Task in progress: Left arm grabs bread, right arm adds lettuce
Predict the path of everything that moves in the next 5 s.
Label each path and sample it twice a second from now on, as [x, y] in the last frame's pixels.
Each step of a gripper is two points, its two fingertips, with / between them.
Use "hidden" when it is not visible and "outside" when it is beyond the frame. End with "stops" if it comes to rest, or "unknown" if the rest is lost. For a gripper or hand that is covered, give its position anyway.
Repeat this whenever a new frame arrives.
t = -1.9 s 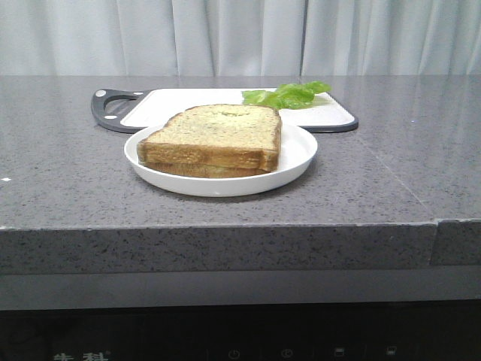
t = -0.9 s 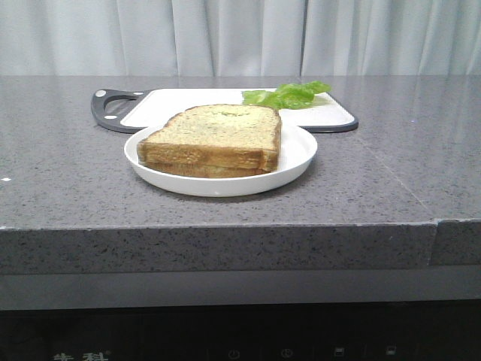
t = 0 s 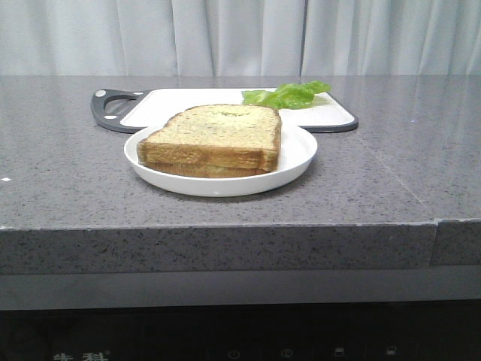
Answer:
thick bread slice: [214, 137] [214, 137] [214, 137] [214, 137] [214, 137] [214, 137] [215, 137] [219, 135] [208, 76] [186, 20] [35, 20]
robot's left gripper: outside outside outside outside outside [168, 96]/[226, 85] [179, 121]/[234, 112] [203, 114]/[212, 113] [202, 71]/[206, 70] outside outside

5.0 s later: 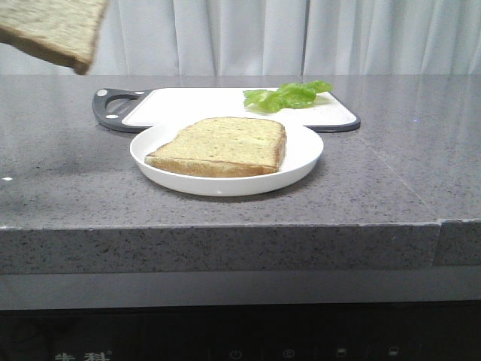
thick bread slice: [36, 20] [4, 26] [5, 31] stops
green lettuce leaf: [286, 96] [286, 96] [286, 96] [286, 96] [286, 96] [280, 48] [251, 49] [231, 99] [227, 129] stops
robot's right gripper: outside [450, 7]/outside [332, 51]/[367, 40] [298, 88]/[326, 76] [307, 96]/[310, 94] [304, 50]/[308, 49] [283, 21]/[287, 20] [263, 106]/[266, 105] [251, 128]/[275, 119] [272, 47]/[308, 39] outside

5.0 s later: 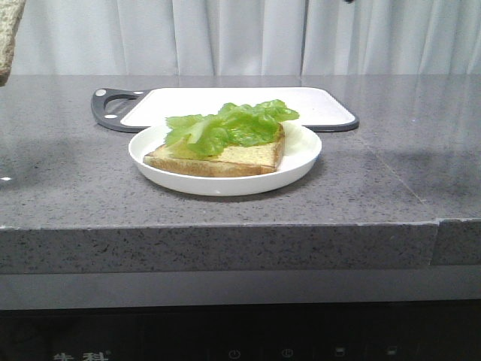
thick bread slice: [6, 32] [6, 32] [6, 32] [21, 15] [175, 50] [220, 81] [231, 100] [232, 105] stops
robot's left gripper: outside outside outside outside outside [215, 52]/[217, 49] [203, 63]/[209, 57] [184, 68]/[215, 43] outside outside outside

